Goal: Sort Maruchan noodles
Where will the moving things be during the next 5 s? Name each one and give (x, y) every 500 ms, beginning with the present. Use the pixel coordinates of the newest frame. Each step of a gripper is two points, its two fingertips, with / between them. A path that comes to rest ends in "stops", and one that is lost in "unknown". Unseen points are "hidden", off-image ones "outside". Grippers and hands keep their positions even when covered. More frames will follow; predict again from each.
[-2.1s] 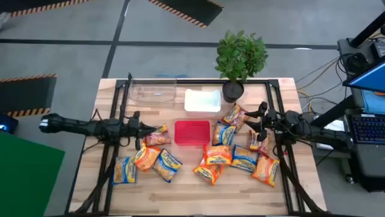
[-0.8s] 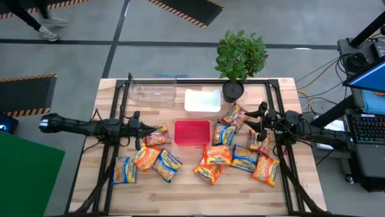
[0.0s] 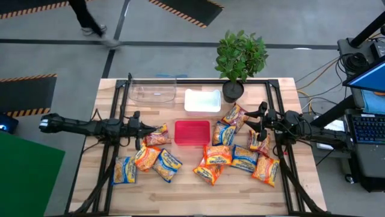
dark red noodle packet: (157, 135) (157, 135) (157, 135) (157, 135) (157, 135) (157, 135) (157, 135) (157, 134) (156, 126) (153, 107) (155, 84)
robot's left gripper: (156, 129)/(156, 129) (156, 129)/(156, 129) (152, 118)/(152, 118) (164, 125)/(164, 125) (163, 149)/(163, 149) (161, 144)/(162, 146) (160, 137)/(162, 144) (159, 137)/(160, 142) (159, 137)/(159, 138) (154, 107)/(154, 107) (153, 77)/(153, 77)
robot's right gripper: (243, 122)/(243, 115) (243, 122)/(243, 115) (243, 119)/(243, 114) (245, 110)/(246, 107) (250, 105)/(251, 100) (252, 101)/(255, 96) (253, 100)/(255, 96) (251, 103)/(253, 99) (249, 105)/(250, 101) (246, 110)/(248, 106) (246, 111)/(247, 107)

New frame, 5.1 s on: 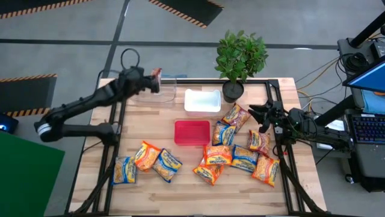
dark red noodle packet: (156, 80) (165, 87) (169, 90) stops
robot's left gripper: (155, 76)/(155, 76) (164, 84)/(164, 84) (169, 86)/(169, 86) (169, 81)/(173, 82) (182, 116)/(183, 121) (181, 143)/(180, 149) (181, 144)/(181, 149) (181, 143)/(181, 147) (181, 140)/(181, 145) (175, 131)/(175, 135) (168, 128)/(168, 133)
robot's right gripper: (246, 111)/(247, 107) (246, 111)/(247, 107) (246, 111)/(247, 107) (246, 111)/(247, 108) (247, 113)/(246, 112) (238, 117)/(237, 116) (229, 125)/(230, 123) (229, 140)/(231, 139) (233, 143)/(238, 141) (229, 136)/(236, 133) (223, 132)/(230, 130)

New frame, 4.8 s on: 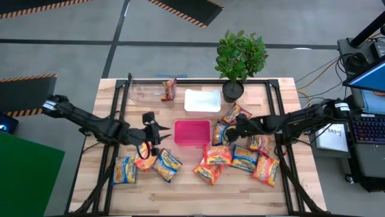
blue noodle packet: (224, 134) (222, 134) (220, 132) (218, 126) (209, 125) (204, 130) (205, 130) (205, 131) stops
robot's left gripper: (170, 129)/(170, 134) (167, 127)/(168, 132) (168, 126)/(169, 131) (167, 128)/(167, 132) (161, 126)/(161, 130) (161, 129)/(162, 133) (168, 134)/(168, 139) (173, 134)/(173, 138) (174, 133)/(174, 137) (179, 135)/(180, 139) (179, 137)/(179, 146)
robot's right gripper: (225, 134)/(231, 131) (222, 132)/(228, 130) (220, 130)/(220, 129) (217, 121)/(217, 121) (206, 121)/(207, 121) (201, 126)/(201, 126) (202, 123)/(202, 123) (202, 128)/(202, 128) stops

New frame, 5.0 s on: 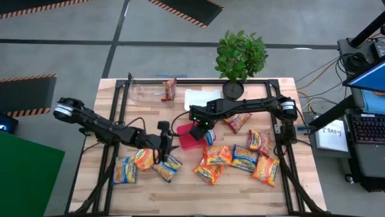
robot's left gripper: (179, 137)/(179, 146) (180, 139)/(180, 145) (181, 139)/(181, 144) (181, 139)/(181, 143) (181, 139)/(181, 143) (181, 139)/(181, 143) (176, 146)/(176, 151) (169, 147)/(169, 152) (171, 145)/(171, 151) stops
robot's right gripper: (201, 130)/(202, 128) (204, 128)/(204, 128) (206, 128)/(207, 128) (206, 130)/(207, 129) (208, 125)/(211, 122) (211, 121)/(212, 119) (215, 129)/(216, 126) (225, 151)/(225, 149) (224, 165)/(224, 157) (218, 167)/(218, 160) (218, 165)/(218, 161)

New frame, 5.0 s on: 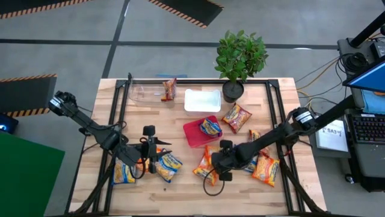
orange noodle packet: (218, 155) (218, 157) (223, 153) (222, 154) (221, 155) (220, 156) (220, 155) (220, 154) (217, 154) (206, 148) (197, 110)
robot's left gripper: (171, 145)/(172, 150) (171, 145)/(172, 150) (171, 143)/(171, 149) (168, 143)/(168, 147) (167, 142)/(167, 146) (167, 141)/(167, 145) (167, 141)/(167, 145) (167, 141)/(167, 145) (167, 141)/(167, 145) (167, 141)/(167, 145) (159, 129)/(160, 133)
robot's right gripper: (218, 165)/(218, 161) (219, 161)/(219, 161) (216, 159)/(216, 159) (210, 153)/(210, 153) (213, 157)/(214, 153) (216, 172)/(216, 160) (217, 170)/(219, 160) (217, 163)/(218, 161) (216, 160)/(216, 160) (205, 151)/(205, 151) (196, 108)/(196, 108)

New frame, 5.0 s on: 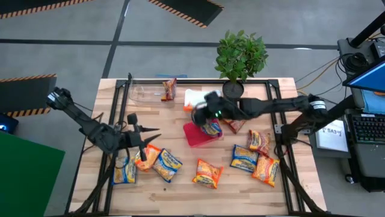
orange noodle packet: (197, 110) (200, 102) stops
robot's left gripper: (159, 129)/(160, 133) (156, 127)/(157, 131) (158, 130)/(159, 133) (167, 132)/(169, 138) (188, 116)/(189, 123) (200, 100)/(199, 106) (199, 96)/(198, 101) (199, 100)/(198, 103) (197, 97)/(197, 97) (194, 103)/(194, 103) (189, 133)/(189, 133)
robot's right gripper: (196, 108)/(196, 108) (190, 100)/(190, 100) (194, 113)/(194, 113) (207, 123)/(207, 123) (225, 121)/(225, 121) (231, 120)/(231, 120) (230, 119)/(230, 119) (230, 118)/(230, 118) (230, 118)/(230, 118) (230, 118)/(230, 118) (231, 123)/(231, 123)

